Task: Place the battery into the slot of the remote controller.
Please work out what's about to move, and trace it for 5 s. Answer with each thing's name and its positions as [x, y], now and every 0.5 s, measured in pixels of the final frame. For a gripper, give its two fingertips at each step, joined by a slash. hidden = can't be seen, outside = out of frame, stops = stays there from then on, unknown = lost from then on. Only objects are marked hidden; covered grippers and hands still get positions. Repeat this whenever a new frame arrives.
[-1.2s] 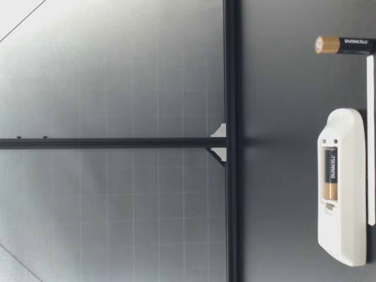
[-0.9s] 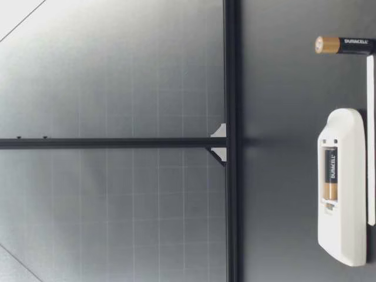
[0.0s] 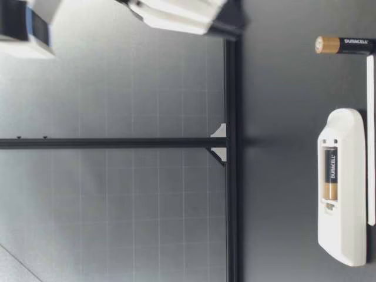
black and copper Duracell battery: [345, 46] [345, 46] [345, 46] [343, 46] [340, 47] [305, 91] [271, 134] [284, 151] [308, 158] [326, 162] [331, 166]
robot's left gripper: outside outside outside outside outside [205, 274]/[205, 274] [276, 247]/[276, 247] [308, 243]/[308, 243] [313, 242]/[313, 242] stops
robot's right gripper: [231, 26]/[222, 36] [301, 43]/[276, 56] [332, 37]/[302, 51] [331, 44]/[308, 54] [321, 45]/[310, 49] [226, 96]/[222, 98] [243, 123]/[238, 122] [272, 140]/[266, 139] [304, 147]/[296, 145] [324, 142]/[315, 140] [320, 152]/[308, 149]

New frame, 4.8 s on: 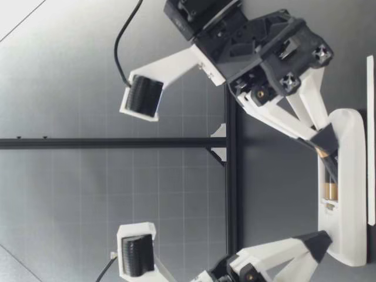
black and copper Duracell battery: [330, 164] [332, 167] [334, 169] [334, 169] [334, 169] [334, 170] [336, 173] stops
robot's left gripper: [314, 244]/[314, 244] [314, 244]/[314, 244] [314, 244]/[314, 244] [314, 244]/[314, 244] [315, 245]/[315, 245] [315, 245]/[315, 245] [316, 246]/[316, 246] [285, 208]/[285, 208] [313, 172]/[313, 172] [317, 170]/[317, 170] [220, 171]/[220, 171]
robot's right gripper: [321, 146]/[312, 144] [323, 157]/[303, 153] [240, 166]/[243, 147] [246, 126]/[255, 117] [298, 132]/[301, 128] [306, 143]/[309, 139] [319, 149]/[322, 145] [261, 126]/[263, 122] [245, 94]/[247, 91] [246, 93]/[248, 90] [167, 97]/[167, 96]

